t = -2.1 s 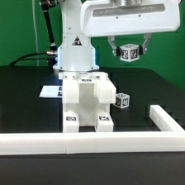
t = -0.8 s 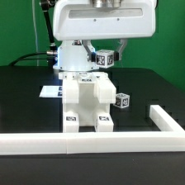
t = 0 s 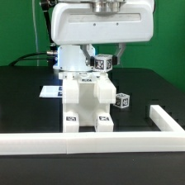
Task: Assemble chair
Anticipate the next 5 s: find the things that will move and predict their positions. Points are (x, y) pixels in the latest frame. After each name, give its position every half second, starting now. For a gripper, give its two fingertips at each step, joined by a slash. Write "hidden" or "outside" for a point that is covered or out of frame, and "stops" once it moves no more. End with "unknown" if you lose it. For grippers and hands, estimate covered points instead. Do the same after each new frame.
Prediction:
white tagged cube nut: (103, 63) (104, 65) (103, 67) (104, 68) (104, 70) stops
gripper: (93, 66)/(112, 65) (93, 68)/(111, 67) (93, 70)/(111, 69) (94, 71)/(111, 70) (94, 73)/(112, 72) (93, 74)/(111, 73) (93, 74)/(111, 73) (93, 73)/(111, 73) (93, 73)/(112, 73) (94, 72)/(112, 74) (96, 72)/(111, 75)

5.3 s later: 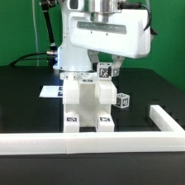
white tagged cube nut: (104, 71) (107, 71) (109, 71) (112, 72) stops
white toy chair: (88, 100) (91, 100) (93, 100) (96, 101) stops
gripper: (99, 72)/(111, 75) (104, 71)/(111, 76) (109, 71)/(112, 76) (113, 71)/(113, 77) (110, 71)/(123, 78) (106, 72)/(129, 77) (102, 73)/(132, 75) (99, 74)/(131, 73) (98, 75)/(127, 72) (103, 75)/(120, 73) (105, 74)/(118, 73)

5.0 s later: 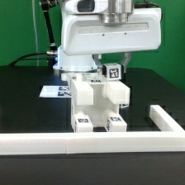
white tagged cube nut: (113, 72) (112, 72) (112, 72) (112, 72) (114, 72) (116, 72) stops
white toy chair: (96, 101) (96, 101) (96, 101) (96, 101) (97, 101) (99, 101) stops
gripper: (105, 74)/(118, 73) (105, 74)/(119, 74) (106, 73)/(118, 75) (107, 73)/(118, 75) (110, 73)/(118, 76) (113, 73)/(117, 76) (115, 73)/(118, 76) (110, 70)/(131, 76) (107, 71)/(136, 73) (106, 72)/(136, 73) (102, 74)/(132, 72)

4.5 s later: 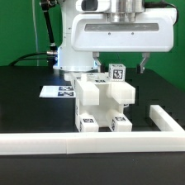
gripper: (106, 72)/(136, 73) (102, 74)/(132, 72) (109, 73)/(125, 72) (111, 73)/(124, 73) (111, 72)/(124, 73) (112, 72)/(124, 74) (116, 72)/(125, 74) (110, 71)/(132, 75) (107, 72)/(137, 73) (106, 73)/(137, 72) (111, 74)/(129, 72)

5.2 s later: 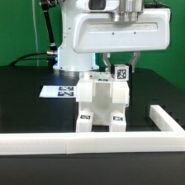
gripper: (113, 73)/(126, 73) (113, 73)/(126, 73) (112, 73)/(126, 74) (113, 73)/(124, 75) (116, 72)/(123, 75) (116, 71)/(126, 76) (114, 71)/(135, 76) (111, 72)/(140, 74) (106, 74)/(137, 74) (107, 75)/(135, 73) (114, 74)/(127, 74)

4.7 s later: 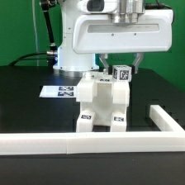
gripper: (111, 74)/(130, 74) (114, 74)/(128, 74) (115, 74)/(128, 75) (117, 73)/(127, 76) (121, 73)/(127, 76) (120, 72)/(133, 78) (118, 73)/(144, 77) (114, 75)/(145, 75) (111, 75)/(142, 74) (114, 75)/(132, 75) (116, 75)/(130, 75)

